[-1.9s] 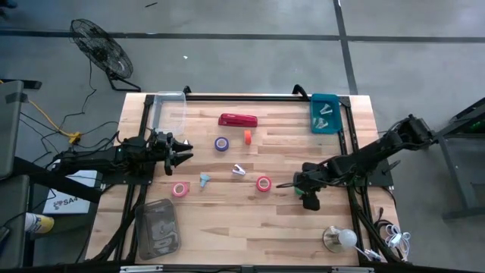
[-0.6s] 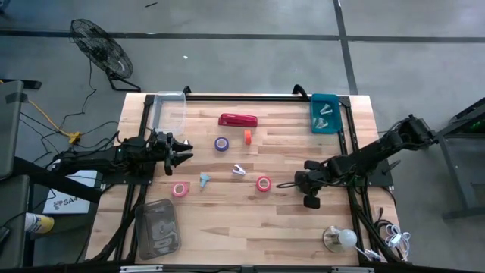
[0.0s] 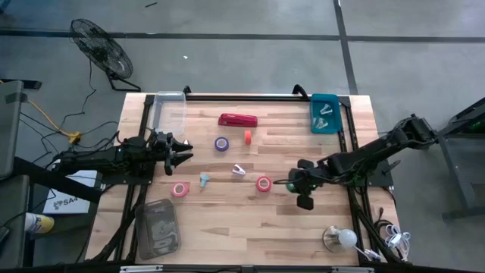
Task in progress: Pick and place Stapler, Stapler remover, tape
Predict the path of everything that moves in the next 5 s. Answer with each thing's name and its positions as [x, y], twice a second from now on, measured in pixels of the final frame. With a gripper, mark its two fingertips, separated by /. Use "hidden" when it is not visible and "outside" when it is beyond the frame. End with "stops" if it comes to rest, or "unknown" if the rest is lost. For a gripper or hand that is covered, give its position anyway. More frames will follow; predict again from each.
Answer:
green tape roll: [293, 185] [284, 172] [274, 160] [267, 149] [256, 143] [240, 142] [224, 139] [219, 139] [218, 140] stops
robot's left gripper: [193, 148]/[194, 155] [193, 148]/[194, 155] [193, 148]/[194, 155] [193, 148]/[194, 155] [193, 146]/[193, 153] [191, 137]/[191, 144] [204, 130]/[206, 139] [220, 133]/[220, 143] [222, 133]/[222, 139] stops
robot's right gripper: [291, 191]/[291, 190] [281, 180]/[282, 179] [271, 167]/[271, 165] [263, 155]/[263, 153] [255, 152]/[255, 151] [237, 148]/[237, 147] [219, 149]/[218, 147] [219, 148]/[218, 146] [219, 149]/[219, 147] [219, 149]/[219, 148] [224, 151]/[223, 143]

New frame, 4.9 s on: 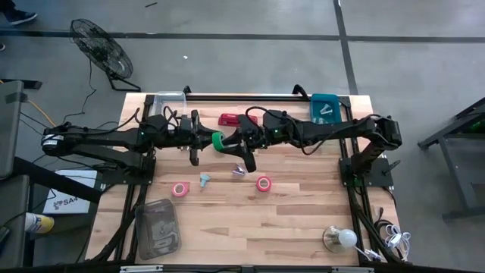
green tape roll: [217, 141] [208, 143] [190, 162] [174, 186] [161, 205] [158, 215] [154, 221] stops
robot's left gripper: [223, 134]/[223, 136] [211, 137]/[212, 138] [191, 158]/[191, 160] [174, 185]/[174, 186] [159, 203]/[159, 205] [154, 212]/[154, 214] [149, 218]/[150, 220] [145, 219]/[148, 221] [139, 218]/[147, 225] [143, 206]/[150, 211] [162, 193]/[169, 195]
robot's right gripper: [221, 151]/[221, 145] [241, 147]/[241, 136] [252, 142]/[253, 132] [252, 142]/[254, 131] [252, 142]/[254, 132] [255, 144]/[256, 134] stops

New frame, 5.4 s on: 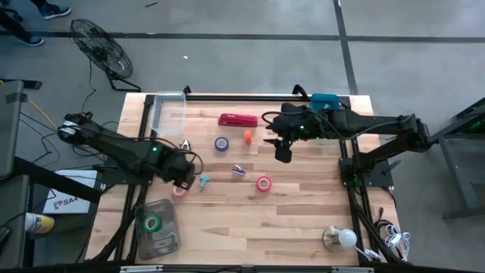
pink tape roll: [180, 190] [180, 190] [180, 190] [180, 190] [180, 189] [183, 187] hidden hidden [238, 122] [244, 124] [247, 127]
robot's left gripper: [174, 178]/[180, 181] [172, 175]/[182, 182] [165, 179]/[174, 187] [167, 182]/[175, 189] [172, 187]/[174, 188] [179, 182]/[180, 183] [199, 161]/[200, 162] [220, 125]/[222, 127] [236, 113]/[237, 114] [244, 116]/[245, 118] [245, 116]/[246, 118]
robot's right gripper: [265, 140]/[266, 129] [276, 135]/[278, 123] [277, 136]/[279, 125] [277, 136]/[279, 125] [277, 135]/[279, 124] [277, 135]/[279, 124] [277, 138]/[278, 127] [272, 140]/[272, 129] [266, 142]/[266, 130] [255, 138]/[255, 125] [250, 146]/[247, 134]

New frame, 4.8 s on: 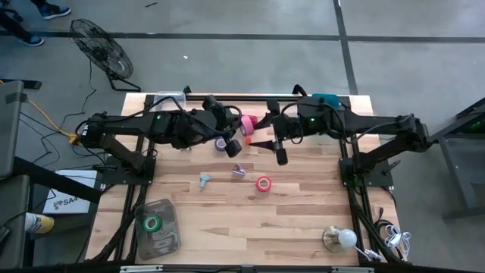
pink tape roll: [246, 126] [247, 128] [247, 130] [247, 130] [228, 143] [208, 155] [188, 173] [169, 205] hidden hidden [161, 234]
robot's left gripper: [245, 116]/[246, 118] [246, 118]/[247, 120] [245, 117]/[248, 123] [246, 118]/[249, 123] [242, 116]/[243, 118] [196, 134]/[197, 135] [179, 174]/[180, 175] [162, 204]/[163, 205] [154, 213]/[156, 213] [155, 215]/[156, 215] [158, 229]/[159, 230]
robot's right gripper: [250, 145]/[248, 132] [249, 144]/[248, 137] [249, 141]/[248, 139] [248, 141]/[248, 139] [251, 141]/[250, 127] [271, 132]/[273, 115] [275, 127]/[279, 111] stops

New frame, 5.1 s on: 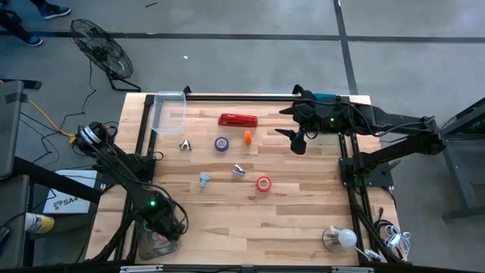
orange tape roll: [248, 137] [248, 137] [248, 137] [248, 137] [248, 137] [248, 137] [248, 137] [248, 137] [247, 137] [244, 139] [241, 145]
robot's left gripper: [159, 232]/[161, 233] [154, 231]/[161, 234] [153, 224]/[162, 228] [168, 197]/[174, 199] [195, 176]/[195, 176] [208, 154]/[211, 156] [196, 144]/[197, 145] [185, 138]/[186, 139] [179, 138]/[180, 139] stops
robot's right gripper: [275, 130]/[279, 114] [276, 131]/[279, 115] [276, 131]/[280, 115] [277, 132]/[280, 116] [277, 131]/[280, 115] [274, 132]/[278, 117] [262, 135]/[266, 125] [255, 144]/[259, 134] [247, 147]/[251, 138] [239, 146]/[243, 137] [242, 151]/[242, 146]

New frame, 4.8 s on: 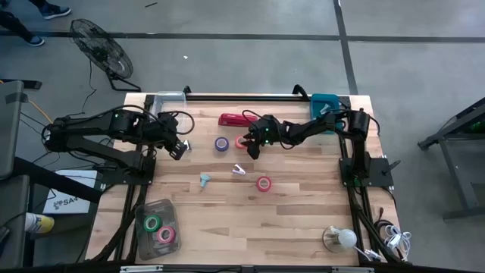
orange tape roll: [242, 143] [239, 149] hidden hidden hidden hidden [246, 129] [249, 134] [248, 135] [244, 132] [244, 131]
robot's left gripper: [178, 139]/[180, 140] [178, 139]/[180, 140] [178, 139]/[180, 140] [178, 139]/[180, 140] [179, 139]/[180, 140] [195, 133]/[196, 134] [225, 119]/[228, 125] [239, 116]/[242, 127] [242, 119]/[244, 131] [242, 118]/[244, 129] [243, 124]/[243, 125]
robot's right gripper: [241, 145]/[243, 140] [243, 155]/[242, 148] [249, 158]/[245, 149] [249, 158]/[245, 151] [248, 153]/[248, 152] [242, 145]/[242, 144] [246, 140]/[245, 138] [249, 146]/[248, 144] [248, 146]/[247, 144] [243, 144]/[243, 142] [242, 141]/[242, 139]

